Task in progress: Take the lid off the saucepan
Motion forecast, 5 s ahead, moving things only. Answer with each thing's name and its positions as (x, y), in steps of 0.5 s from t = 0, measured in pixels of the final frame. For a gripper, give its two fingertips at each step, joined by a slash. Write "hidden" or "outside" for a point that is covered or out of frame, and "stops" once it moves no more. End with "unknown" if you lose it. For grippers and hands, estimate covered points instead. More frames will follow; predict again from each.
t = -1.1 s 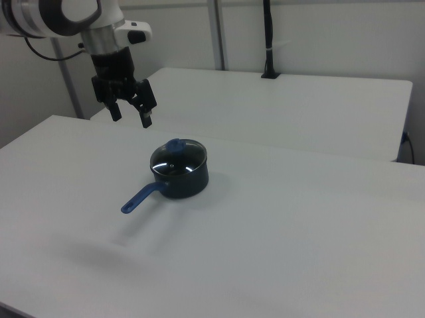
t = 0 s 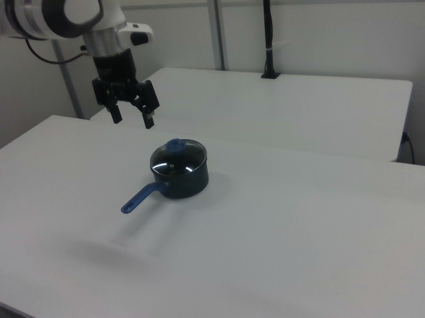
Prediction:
glass lid with blue knob: (179, 157) (179, 157) (179, 157) (179, 157) (179, 153) (180, 147) (162, 177) (141, 214) (137, 236) (143, 248) (149, 258)
gripper: (151, 127)/(121, 122) (177, 137)/(157, 128) (182, 143)/(168, 129) (182, 151)/(169, 142) (181, 152)/(171, 145) (183, 143)/(173, 136) (183, 146)/(168, 143) (149, 191)/(126, 190) (163, 241)/(139, 238) (167, 254)/(147, 249) (157, 248)/(135, 242)

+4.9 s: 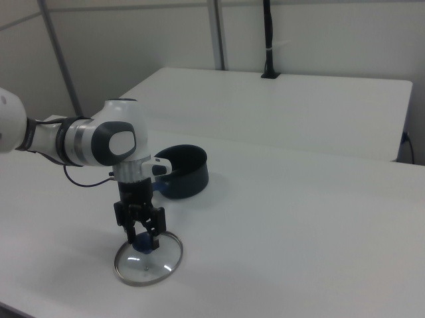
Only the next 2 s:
gripper: (155, 249)/(135, 244) (175, 230)/(150, 221) (195, 163)/(171, 153) (163, 132)/(140, 123) (166, 133)/(140, 126)

